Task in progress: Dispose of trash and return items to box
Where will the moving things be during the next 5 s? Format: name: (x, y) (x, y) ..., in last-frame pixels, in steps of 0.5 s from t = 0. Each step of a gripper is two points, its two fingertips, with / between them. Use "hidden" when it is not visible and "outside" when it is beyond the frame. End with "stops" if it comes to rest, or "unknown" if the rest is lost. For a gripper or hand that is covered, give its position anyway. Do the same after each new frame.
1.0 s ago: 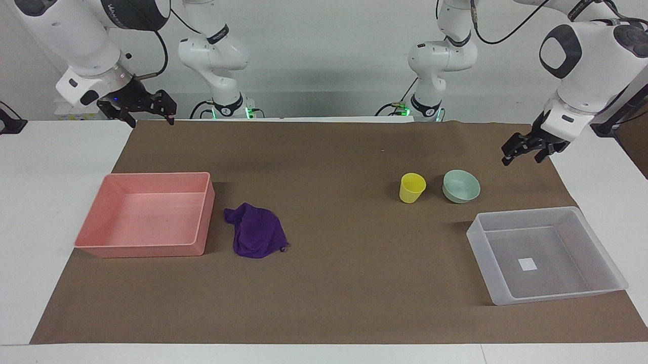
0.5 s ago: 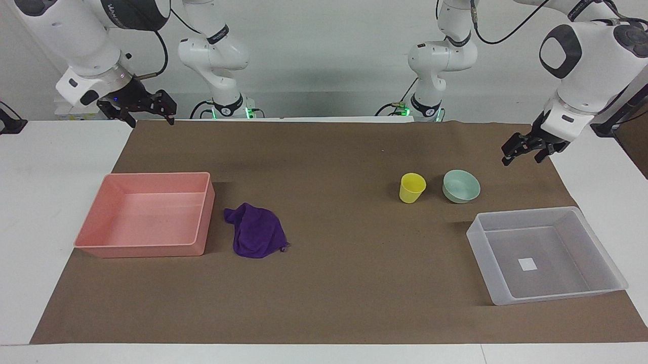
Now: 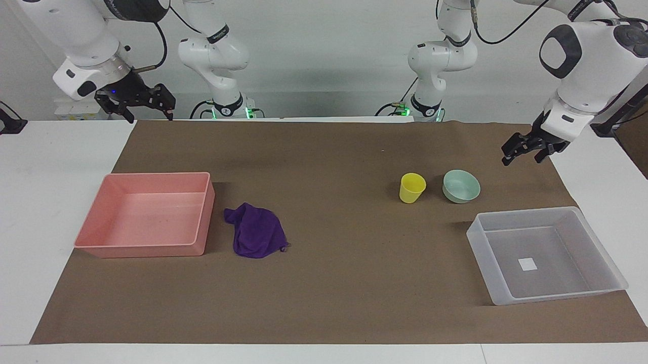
purple cloth: (256, 231) (256, 231) (256, 231) (257, 231) (255, 230) (232, 217) (181, 196) (157, 199) (162, 215) stops
pale green bowl: (461, 186) (461, 186) (461, 186) (461, 186) (461, 186) (465, 184) (479, 179) (509, 209) (523, 254) (524, 261) (524, 261)
robot's left gripper: (508, 163)/(538, 159) (508, 163)/(538, 159) (501, 162)/(532, 160) (462, 163)/(492, 162) (462, 179)/(488, 175) (462, 188)/(478, 185) (486, 183)/(488, 183) (527, 196)/(528, 196) (541, 251)/(542, 251) (540, 224)/(562, 217) (425, 192)/(450, 186)
robot's right gripper: (133, 120)/(170, 118) (162, 151)/(198, 146) (227, 210)/(259, 205) (241, 229)/(261, 226) (250, 228)/(251, 228) (230, 201)/(231, 201) (172, 174)/(174, 174) (141, 185)/(143, 185) (152, 207)/(154, 207) (139, 203)/(164, 202) (144, 179)/(178, 177)

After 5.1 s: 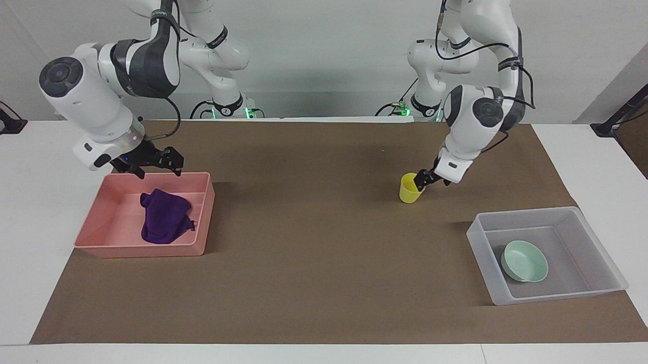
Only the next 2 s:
yellow cup: (412, 187) (413, 188) (452, 193) (527, 220) (532, 249)
robot's left gripper: (419, 188)/(443, 183) (407, 184)/(419, 181) (450, 192)/(451, 191) (562, 213)/(562, 212) (538, 248)/(539, 248)
robot's right gripper: (144, 175)/(178, 173) (140, 144)/(175, 141) (141, 138)/(176, 135) stops

